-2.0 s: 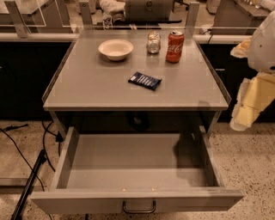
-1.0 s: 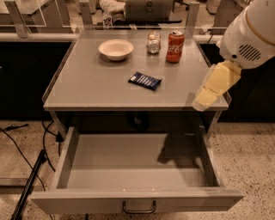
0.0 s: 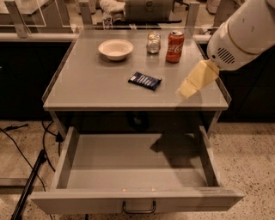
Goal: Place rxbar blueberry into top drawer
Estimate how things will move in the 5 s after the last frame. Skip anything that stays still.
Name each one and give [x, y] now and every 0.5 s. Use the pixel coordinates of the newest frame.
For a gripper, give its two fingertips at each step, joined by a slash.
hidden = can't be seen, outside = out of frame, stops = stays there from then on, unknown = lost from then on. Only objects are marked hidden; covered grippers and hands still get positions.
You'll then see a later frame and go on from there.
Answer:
robot gripper: [180, 96]/[209, 46] [170, 92]/[199, 49] [162, 90]/[191, 51] [155, 87]/[185, 52] [149, 85]/[179, 53] [148, 85]/[177, 54] [146, 86]/[173, 55] [144, 88]/[170, 57] [142, 90]/[166, 60] [139, 91]/[161, 63] [138, 90]/[155, 67]

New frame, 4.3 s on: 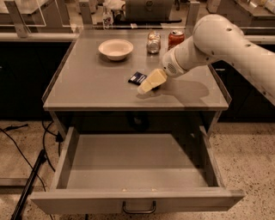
dark blue RXBAR blueberry bar: [145, 81] [145, 81] [145, 81] [145, 81] [146, 81] [148, 80] [150, 78] [152, 79] [153, 86] [153, 93] [151, 100]
robot gripper: [140, 92]/[163, 61] [138, 91]/[157, 66] [136, 90]/[151, 70] [136, 90]/[151, 71] [139, 87]/[150, 72] [143, 84]/[149, 73] [145, 82]/[151, 72] [147, 83]/[152, 72] [148, 90]/[153, 79] [148, 98]/[153, 85] [145, 106]/[150, 91]

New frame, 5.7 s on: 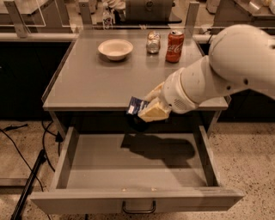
dark blue RXBAR blueberry bar: [148, 109] [151, 127] [153, 136] [154, 141] [153, 150] [152, 159] [152, 162] stops
robot gripper: [141, 116]/[147, 99] [145, 134]/[150, 118] [147, 142]/[152, 126] [148, 148]/[152, 131] [148, 156]/[151, 140] [149, 165]/[150, 149] [149, 168]/[150, 152] stops

